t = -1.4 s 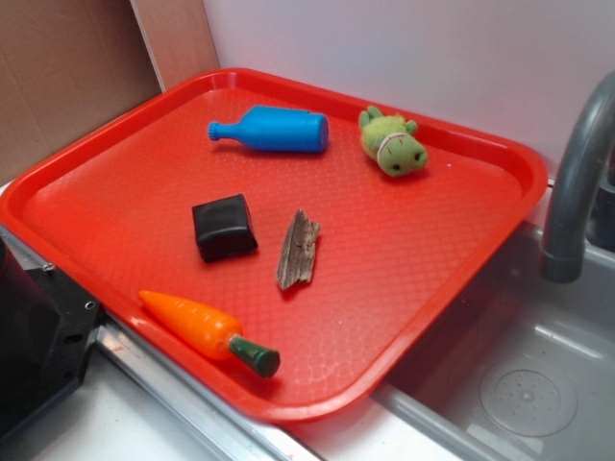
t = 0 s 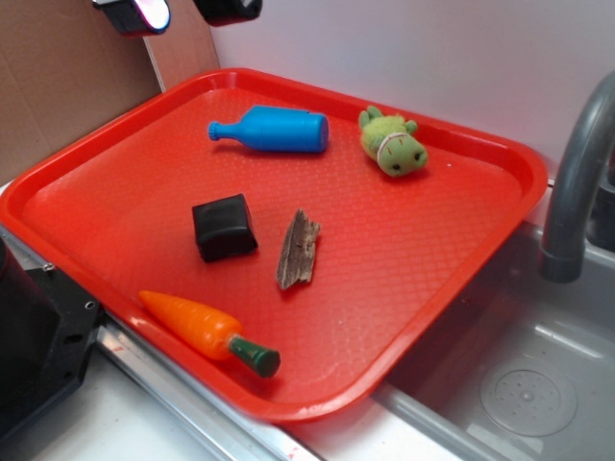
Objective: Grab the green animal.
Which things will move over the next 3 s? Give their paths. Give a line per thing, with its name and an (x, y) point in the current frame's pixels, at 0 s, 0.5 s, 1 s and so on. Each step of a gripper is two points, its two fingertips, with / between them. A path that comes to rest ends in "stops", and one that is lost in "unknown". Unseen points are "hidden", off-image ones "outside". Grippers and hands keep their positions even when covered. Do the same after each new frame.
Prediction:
green plush animal: (392, 142) (392, 142) (392, 142) (346, 117) (271, 76) (195, 34) (149, 10)
robot's right gripper: (176, 33)/(246, 21) (280, 68)/(353, 57) (338, 119)/(410, 112) (366, 146)/(434, 145) (356, 166)/(407, 169) (287, 101)/(327, 101) outside

